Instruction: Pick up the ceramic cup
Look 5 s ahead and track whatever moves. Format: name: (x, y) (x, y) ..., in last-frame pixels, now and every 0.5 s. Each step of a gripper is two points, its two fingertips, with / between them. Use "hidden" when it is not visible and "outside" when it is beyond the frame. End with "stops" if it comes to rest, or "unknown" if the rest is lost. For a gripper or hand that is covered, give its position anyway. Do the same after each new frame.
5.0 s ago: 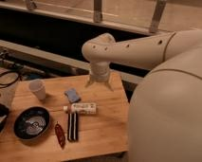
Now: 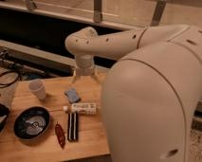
robot's right gripper: (75, 84)/(98, 82) (73, 84)/(96, 82) (71, 84)/(94, 82) (70, 84)/(93, 81) (68, 84)/(91, 81) (66, 85)/(88, 82) (64, 86)/(86, 83) (59, 82)/(81, 77) (39, 70)/(62, 66) (30, 66)/(54, 62) (29, 70)/(52, 65)

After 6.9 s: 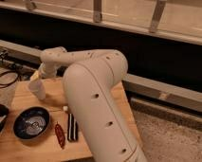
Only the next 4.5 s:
white cup: (38, 89) (38, 89) (38, 89) (38, 89) (38, 89) (34, 86) (30, 80) (28, 76) (27, 76) (26, 77)
robot's right gripper: (32, 83)/(53, 81) (32, 84)/(53, 83) (32, 85)/(52, 83) (33, 87)/(53, 86) (38, 87)/(46, 86) (39, 84)/(42, 83) (37, 79)/(39, 79) (36, 76)/(38, 76) (35, 75)/(37, 75) (33, 76)/(36, 76)

